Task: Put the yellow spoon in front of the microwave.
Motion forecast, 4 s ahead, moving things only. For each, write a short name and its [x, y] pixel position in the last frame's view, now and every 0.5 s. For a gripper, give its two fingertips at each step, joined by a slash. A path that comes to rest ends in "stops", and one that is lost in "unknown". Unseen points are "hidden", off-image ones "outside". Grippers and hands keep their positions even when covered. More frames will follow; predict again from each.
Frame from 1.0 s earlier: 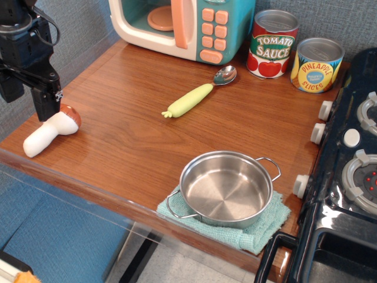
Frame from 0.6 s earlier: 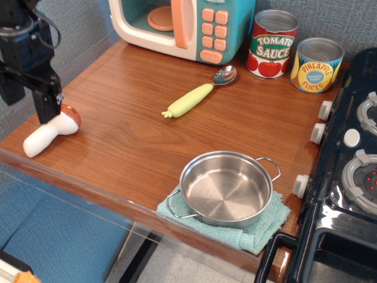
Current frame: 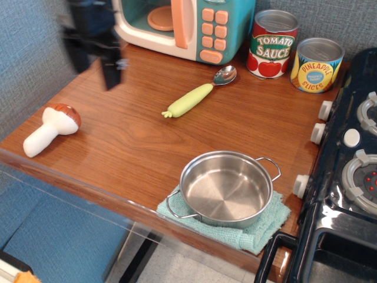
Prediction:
spoon with yellow handle: [199, 93] [199, 93] [199, 93] [179, 89] [145, 83] [112, 77] [92, 75] [92, 80] [90, 80]
black robot gripper: [82, 70]/[113, 87] [156, 83]/[185, 97] [173, 98]/[199, 111] [158, 97]/[178, 109] [125, 91]/[143, 101] [93, 85]/[109, 94] [73, 82]/[92, 90] [74, 82]/[101, 93] [45, 42]/[75, 52]

